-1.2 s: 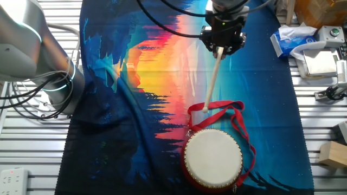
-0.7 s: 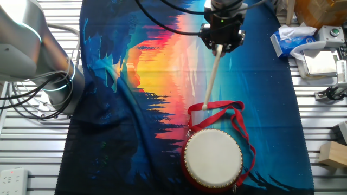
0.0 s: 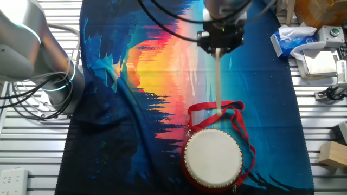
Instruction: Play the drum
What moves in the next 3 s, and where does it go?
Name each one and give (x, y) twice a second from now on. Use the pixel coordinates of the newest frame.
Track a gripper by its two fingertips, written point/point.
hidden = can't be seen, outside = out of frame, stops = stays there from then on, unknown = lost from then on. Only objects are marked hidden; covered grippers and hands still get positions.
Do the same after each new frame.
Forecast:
wooden drumstick: (218, 80) (216, 92) (217, 98) (219, 104) (221, 109) (221, 109) (217, 102)
gripper: (215, 57)/(219, 57) (212, 66)/(216, 66) (213, 73)/(217, 72) (213, 77)/(217, 76) (216, 81)/(220, 81) (225, 85)/(229, 85) (219, 76)/(223, 76)

